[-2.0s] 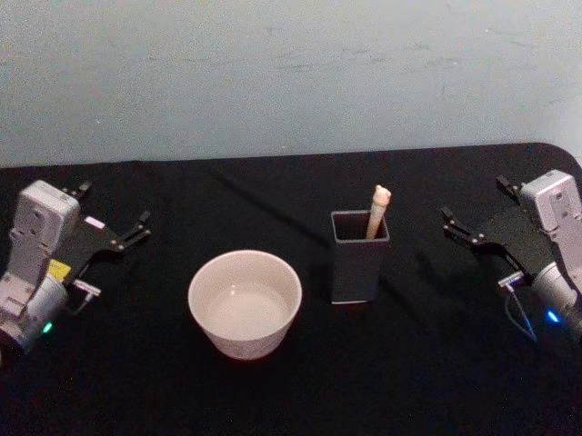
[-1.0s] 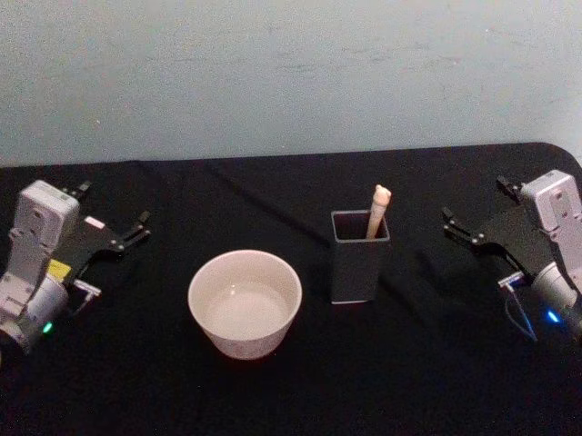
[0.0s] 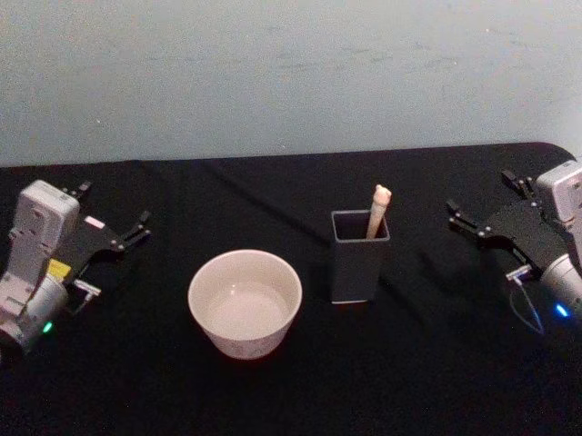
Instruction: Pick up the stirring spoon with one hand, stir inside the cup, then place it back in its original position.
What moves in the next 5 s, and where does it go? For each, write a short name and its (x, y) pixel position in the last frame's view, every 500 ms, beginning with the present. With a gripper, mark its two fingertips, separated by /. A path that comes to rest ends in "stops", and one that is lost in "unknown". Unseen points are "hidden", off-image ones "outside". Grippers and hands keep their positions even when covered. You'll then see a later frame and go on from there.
robot's right gripper: (455, 204)/(507, 176) (441, 221)/(489, 187) (399, 241)/(440, 202) (375, 225)/(416, 192) (366, 211)/(406, 183) (363, 208)/(403, 182) (363, 208)/(403, 182) (363, 207)/(403, 182) (370, 201)/(394, 186) (379, 197)/(388, 191) (379, 197)/(388, 192)

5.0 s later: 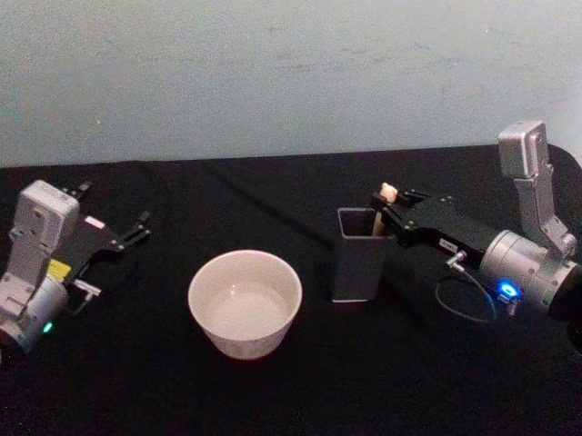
metal spoon with cream handle: (374, 238) (381, 204) (387, 170) (364, 147) (318, 179) (283, 229) (259, 269) (233, 282) (238, 253) (273, 262) (265, 260)
robot's right gripper: (379, 197)/(388, 192) (386, 180)/(395, 174) (406, 121)/(415, 118) (392, 87)/(401, 84) (325, 131)/(333, 125) (281, 192)/(288, 183) (255, 242)/(262, 230) (223, 246)/(230, 234) (229, 215)/(237, 205) (263, 223)/(270, 213) (250, 259)/(256, 247)

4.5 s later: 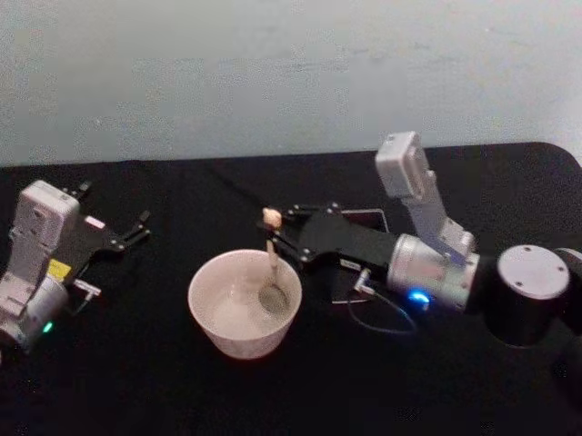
metal spoon with cream handle: (273, 262) (265, 260) (258, 258) (252, 261) (251, 284) (243, 273) (236, 266) (233, 277) (231, 288) (244, 254) (266, 270)
robot's right gripper: (263, 223)/(270, 213) (250, 259)/(256, 247) (219, 239)/(226, 228) (253, 225)/(259, 215) (260, 256)/(266, 244) (227, 243)/(235, 232) (256, 217)/(264, 207) (261, 252)/(268, 241) (223, 253)/(231, 241) (236, 219)/(244, 209) (259, 234)/(266, 223)

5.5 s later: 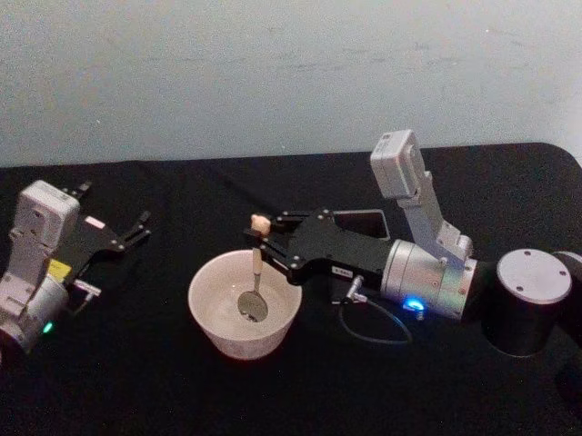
metal spoon with cream handle: (256, 269) (268, 237) (316, 174) (363, 161) (378, 173) (374, 201) (369, 222) (364, 239) stops
robot's right gripper: (251, 231)/(259, 220) (268, 197)/(276, 188) (336, 122)/(345, 118) (389, 103)/(398, 99) (403, 125)/(412, 121) (389, 155)/(398, 150) (375, 182)/(384, 177) (371, 201)/(379, 196) (370, 205)/(379, 200) (369, 205)/(380, 198) (358, 210)/(388, 192)

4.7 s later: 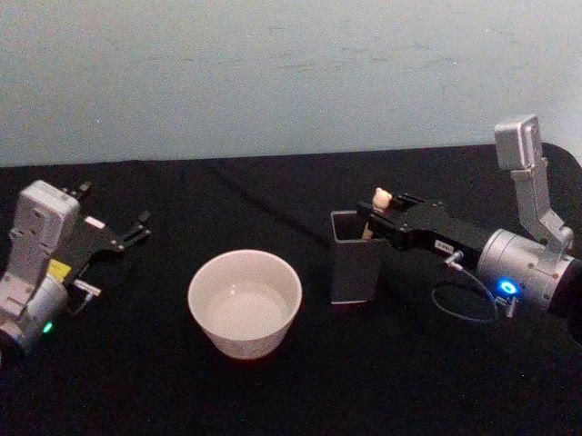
robot's right gripper: (365, 207)/(382, 196) (355, 213)/(392, 191) (374, 158)/(419, 139) (413, 152)/(468, 134) (409, 213)/(461, 193) stops

